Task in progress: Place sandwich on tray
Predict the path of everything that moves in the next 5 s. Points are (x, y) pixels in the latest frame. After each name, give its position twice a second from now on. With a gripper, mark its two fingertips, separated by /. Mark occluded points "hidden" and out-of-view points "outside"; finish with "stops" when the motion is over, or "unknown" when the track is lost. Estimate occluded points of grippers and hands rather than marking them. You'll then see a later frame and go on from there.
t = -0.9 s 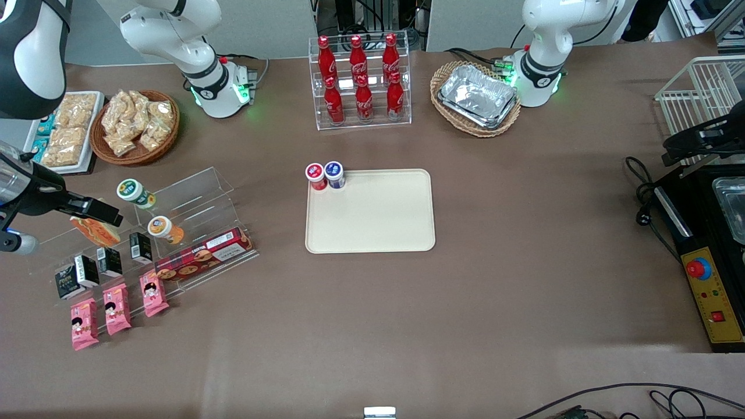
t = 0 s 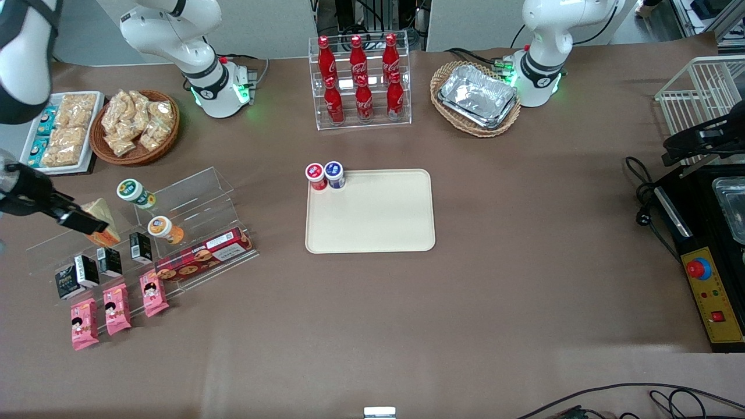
gripper: (72, 204)/(103, 228) (21, 200)/(58, 213) (16, 198)/(54, 204) (28, 199)/(66, 198) (47, 210)/(84, 203) (66, 219)/(101, 209) (74, 224)/(109, 212) (81, 226)/(114, 213) (82, 225)/(108, 214) (80, 226)/(95, 220) (77, 225)/(92, 216)

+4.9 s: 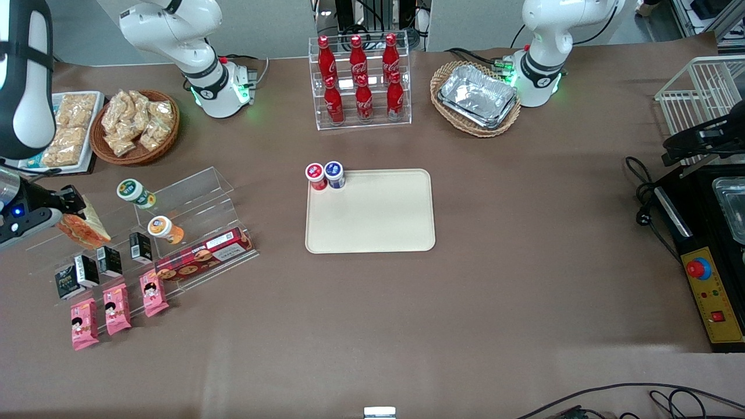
wrapped triangular sandwich: (84, 225) (164, 224) (252, 215) (331, 209) (354, 217) (359, 221) (363, 226) stops
gripper: (69, 225)/(84, 217) (145, 225)/(158, 213) (253, 212)/(261, 198) (337, 209)/(341, 195) (357, 221)/(360, 209) (362, 232)/(364, 219) (367, 235)/(370, 215) (366, 246)/(373, 217) (321, 251)/(339, 218) (235, 253)/(267, 222) (165, 232)/(205, 209)

